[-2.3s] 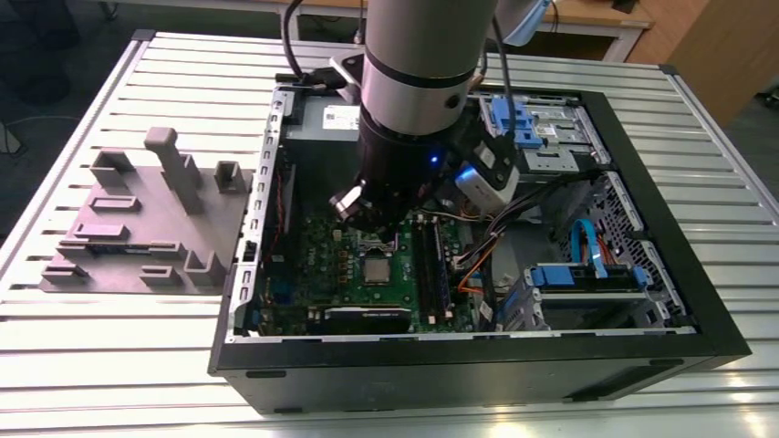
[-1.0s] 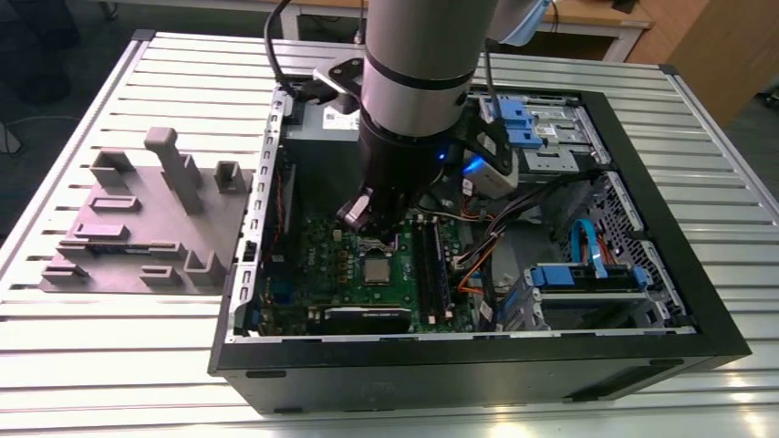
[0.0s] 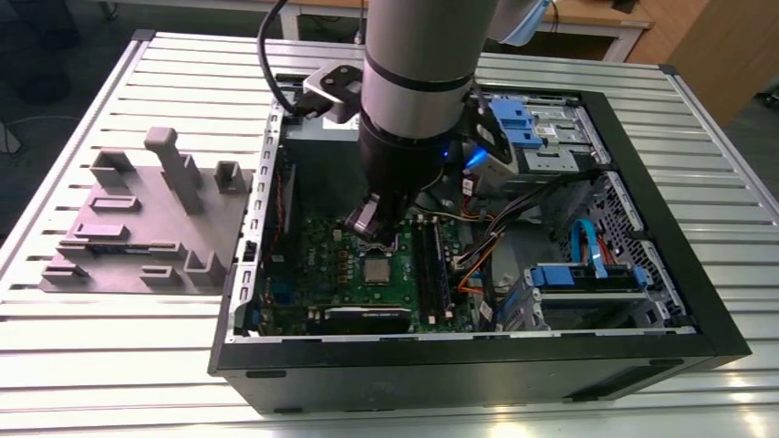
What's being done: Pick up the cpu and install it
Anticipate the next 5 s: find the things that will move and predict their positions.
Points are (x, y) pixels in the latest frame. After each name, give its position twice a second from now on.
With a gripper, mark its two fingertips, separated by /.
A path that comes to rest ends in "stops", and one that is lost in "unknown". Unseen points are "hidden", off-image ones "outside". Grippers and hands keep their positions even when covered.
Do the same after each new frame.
gripper: (389, 244)/(389, 244) (389, 245)/(389, 245) (389, 246)/(389, 246) (389, 234)/(389, 234) (397, 230)/(397, 230) (404, 232)/(404, 233) (404, 234)/(404, 234) (405, 234)/(404, 234) (404, 235)/(404, 235) (406, 235)/(406, 235) (412, 228)/(412, 228)

